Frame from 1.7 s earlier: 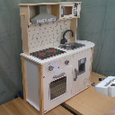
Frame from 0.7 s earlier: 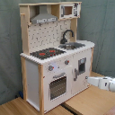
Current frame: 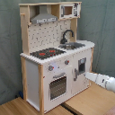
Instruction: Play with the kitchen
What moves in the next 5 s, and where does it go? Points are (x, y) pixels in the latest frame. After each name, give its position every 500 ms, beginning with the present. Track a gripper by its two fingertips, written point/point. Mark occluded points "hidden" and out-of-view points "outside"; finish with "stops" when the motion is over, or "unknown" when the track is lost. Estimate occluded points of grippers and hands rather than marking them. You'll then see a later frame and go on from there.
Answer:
gripper: (85, 74)/(91, 77) (84, 74)/(90, 78) (84, 73)/(89, 79) (84, 72)/(88, 79) (83, 72)/(86, 80) (81, 72)/(83, 81) (79, 73)/(81, 82) (78, 73)/(78, 82) (75, 71)/(75, 81) (72, 69)/(72, 79) (69, 69)/(69, 78)

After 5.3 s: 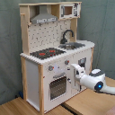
white oven door with window and gray handle: (58, 88) (58, 88) (58, 88) (59, 89) (60, 90) (62, 91) (62, 92) (63, 93) (64, 94) (64, 95) (64, 95)
gripper: (67, 69)/(68, 78) (64, 69)/(65, 78) (62, 70)/(63, 78) (63, 74)/(63, 74) (65, 75)/(65, 75) (67, 77)/(67, 77) (67, 78)/(67, 78) (68, 79)/(68, 79) (68, 80)/(68, 80) (68, 81)/(68, 81) (68, 76)/(68, 86)

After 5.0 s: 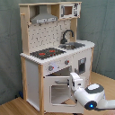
gripper: (68, 76)/(68, 86) (66, 77)/(65, 86) (62, 77)/(63, 86) (60, 73)/(61, 82) (58, 68)/(60, 76) (58, 62)/(61, 70) (59, 56)/(64, 64) (62, 53)/(68, 60) (66, 50)/(73, 57) (70, 48)/(78, 55) (73, 48)/(81, 54)

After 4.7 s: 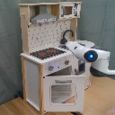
gripper: (71, 48)/(79, 55) (74, 49)/(82, 55) (76, 52)/(85, 57) (77, 56)/(87, 60) (78, 60)/(88, 62) (77, 63)/(87, 64) (75, 65)/(85, 65) (73, 67)/(83, 67) (71, 71)/(81, 71) (71, 73)/(80, 73) (75, 74)/(75, 74)

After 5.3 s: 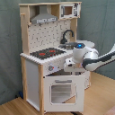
white oven door with window and gray handle: (64, 94) (64, 94) (64, 94) (64, 95) (64, 98) (64, 100) (63, 101) stops
gripper: (75, 74)/(75, 74) (74, 76)/(74, 76) (72, 79)/(72, 79) (71, 84)/(71, 84) (71, 88)/(71, 88) (71, 90)/(71, 90) (72, 92)/(72, 92) (73, 91)/(73, 91) (72, 87)/(73, 87) (68, 83)/(78, 87) (69, 79)/(79, 83)

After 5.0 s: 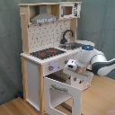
gripper: (69, 79)/(79, 83) (70, 76)/(81, 80) (71, 72)/(82, 76) (73, 68)/(84, 72) (76, 62)/(86, 66) (79, 57)/(89, 61) (81, 52)/(89, 57) (79, 48)/(86, 55) (78, 46)/(84, 54) (79, 44)/(84, 53) (80, 43)/(84, 53)

